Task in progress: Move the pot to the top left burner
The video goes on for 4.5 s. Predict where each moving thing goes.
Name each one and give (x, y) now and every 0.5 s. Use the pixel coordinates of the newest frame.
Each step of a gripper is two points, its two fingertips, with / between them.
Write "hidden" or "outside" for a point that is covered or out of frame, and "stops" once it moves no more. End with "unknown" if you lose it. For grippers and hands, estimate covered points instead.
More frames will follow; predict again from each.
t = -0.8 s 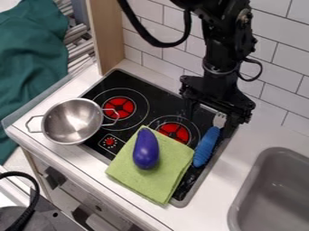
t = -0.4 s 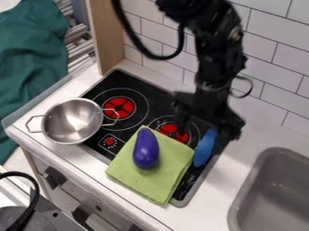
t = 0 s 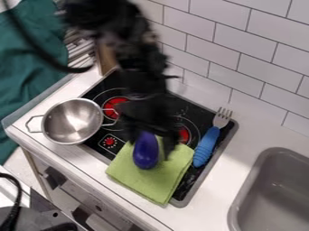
silver two-handled pot: (72, 121) (72, 122) (72, 122) (73, 121) (80, 113) (90, 102) (104, 92) (117, 81) (122, 84) (126, 84)
black robot gripper: (131, 143)/(167, 160) (109, 142)/(140, 157) (86, 141)/(112, 154) (81, 139)/(98, 148) (88, 123)/(99, 129) (97, 106)/(103, 110) (112, 97)/(119, 100) (128, 88)/(134, 90) (129, 93)/(140, 97) (130, 87)/(153, 98)

